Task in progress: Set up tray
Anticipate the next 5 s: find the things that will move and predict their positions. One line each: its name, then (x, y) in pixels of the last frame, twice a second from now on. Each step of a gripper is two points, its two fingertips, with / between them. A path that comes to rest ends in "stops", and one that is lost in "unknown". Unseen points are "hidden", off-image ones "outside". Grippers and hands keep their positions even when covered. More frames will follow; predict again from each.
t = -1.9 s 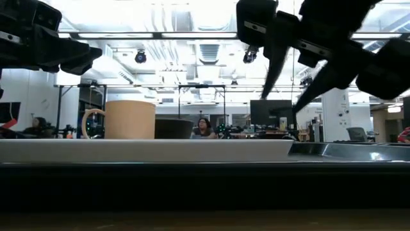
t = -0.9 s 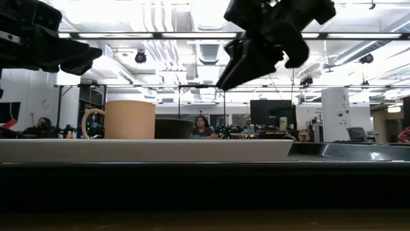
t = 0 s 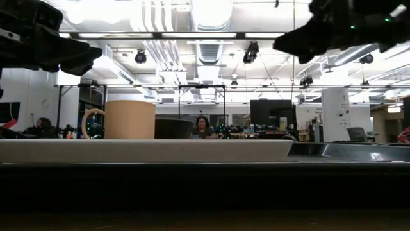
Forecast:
robot's left gripper: (99, 55)/(91, 52) (99, 56)/(92, 53) (105, 53)/(99, 50) (107, 37)/(103, 34) (112, 28)/(111, 25) (133, 15)/(135, 11) (172, 47)/(176, 46) (181, 75)/(184, 76) (183, 87)/(186, 86) (179, 89)/(182, 89) (178, 90)/(181, 90)
robot's right gripper: (274, 41)/(272, 46) (304, 16)/(299, 21) (314, 17)/(309, 23) (327, 14)/(320, 20) (332, 13)/(324, 19) (331, 17)/(323, 22) (330, 19)/(322, 25) stops

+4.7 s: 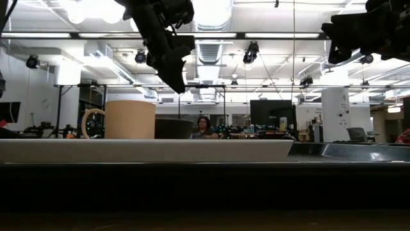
dark gray bowl: (168, 132) (168, 132) (168, 132) (168, 132) (168, 132) (170, 130) (175, 126) (180, 122) (188, 109) (196, 85) (188, 78)
robot's left gripper: (178, 90)/(180, 90) (178, 90)/(181, 90) (175, 91)/(183, 90) (173, 113)/(182, 112) (172, 117)/(181, 116) (167, 129)/(176, 130) (173, 132)/(174, 132) (184, 120)/(184, 120) (190, 104)/(190, 104) (200, 65)/(200, 65) (176, 52)/(176, 52)

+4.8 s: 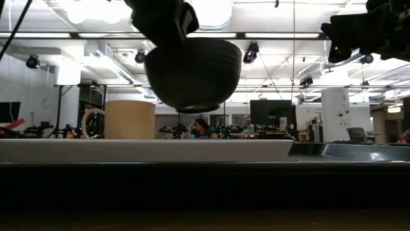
dark gray bowl: (193, 74) (180, 82) (170, 94) (160, 100) (155, 105) (151, 108) stops
robot's left gripper: (186, 59)/(186, 59) (162, 65)/(162, 65) (143, 90)/(143, 90) (127, 85)/(127, 85) (118, 98)/(114, 97) (127, 86)/(104, 82) (152, 38)/(134, 36) (153, 26)/(146, 23) (132, 46)/(129, 43) (113, 36)/(109, 32) (95, 22)/(88, 16)

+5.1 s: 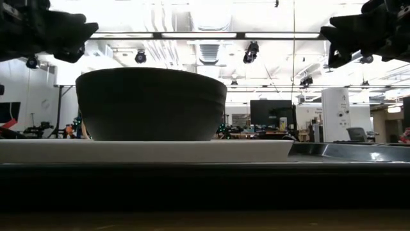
robot's left gripper: (93, 25)/(85, 19) (96, 36)/(87, 30) (99, 50)/(90, 45) (102, 58)/(93, 53) (102, 57)/(94, 52) (102, 57)/(93, 52) (102, 56)/(94, 51) stops
robot's right gripper: (328, 23)/(320, 29) (328, 20)/(321, 27) (329, 22)/(321, 29) (321, 38)/(314, 44) (309, 61)/(305, 65) (337, 82)/(334, 83) (347, 106)/(344, 104) (345, 115)/(343, 112) (346, 135)/(338, 123) (341, 153)/(335, 137) (342, 158)/(339, 144)

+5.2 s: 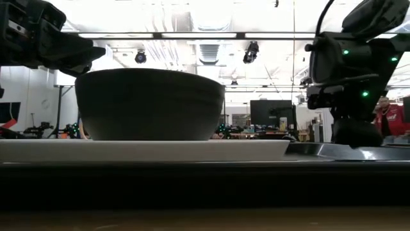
gray cloth napkin: hidden hidden (341, 141) (333, 133) (320, 118) (330, 111) (338, 116) (348, 123) (354, 127) (352, 137) (349, 153)
robot's right gripper: (338, 162)/(336, 150) (335, 154)/(335, 154) (328, 130)/(328, 130) (323, 119)/(323, 119) (311, 87)/(311, 87) (323, 80)/(323, 80) (321, 79)/(320, 79) (334, 93)/(334, 93) (333, 96)/(333, 96) (347, 92)/(331, 98) (361, 83)/(340, 94)

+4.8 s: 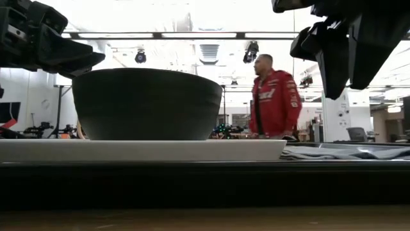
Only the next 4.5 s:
white plate: (136, 151) (136, 151) (136, 151) (136, 151) (136, 151) (136, 151) (136, 151) (136, 151) (127, 152) (156, 151)
dark gray bowl: (147, 108) (147, 108) (147, 108) (147, 108) (147, 108) (147, 108) (147, 108) (147, 108) (138, 108) (163, 109)
gray cloth napkin: (349, 153) (349, 153) (349, 153) (349, 153) (349, 153) (349, 153) (349, 153) (349, 153) (343, 153) (357, 152)
black tray: (203, 175) (203, 175) (203, 175) (203, 175) (203, 175) (203, 175) (203, 175) (203, 175) (196, 176) (215, 173)
robot's right gripper: (356, 88)/(334, 98) (366, 76)/(353, 86) (389, 99)/(380, 102) outside outside outside outside outside outside outside

